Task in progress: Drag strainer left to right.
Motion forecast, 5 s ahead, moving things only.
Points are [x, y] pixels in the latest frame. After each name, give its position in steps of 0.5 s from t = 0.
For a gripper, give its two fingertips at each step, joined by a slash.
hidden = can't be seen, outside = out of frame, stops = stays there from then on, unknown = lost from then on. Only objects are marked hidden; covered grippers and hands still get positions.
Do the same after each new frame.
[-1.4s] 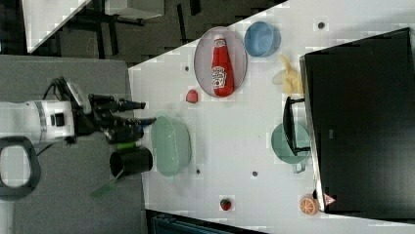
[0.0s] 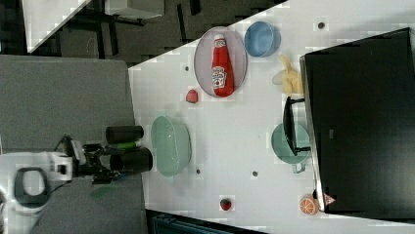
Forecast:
green oval strainer: [171, 145] [171, 145] [172, 145] [176, 145] [180, 143] [186, 140] [196, 138] [211, 138] [229, 138] [245, 138] [248, 138]
black robot gripper: [124, 151]/[126, 174] [149, 142]/[154, 164] [170, 138]/[174, 159] [178, 136]/[182, 157] [185, 133]/[188, 153] [192, 130]/[195, 150] [202, 128]/[205, 150] [218, 127]/[220, 150] [238, 126]/[240, 150] [250, 126]/[253, 149] [212, 127]/[221, 150]

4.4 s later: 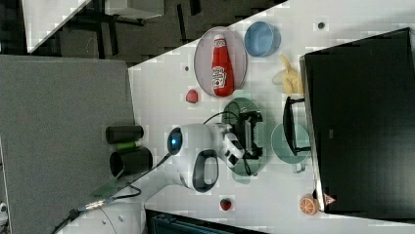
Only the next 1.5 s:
black robot gripper: [257, 125]/[259, 149] [220, 126]/[227, 150] [182, 127]/[195, 151] [161, 128]/[177, 152]

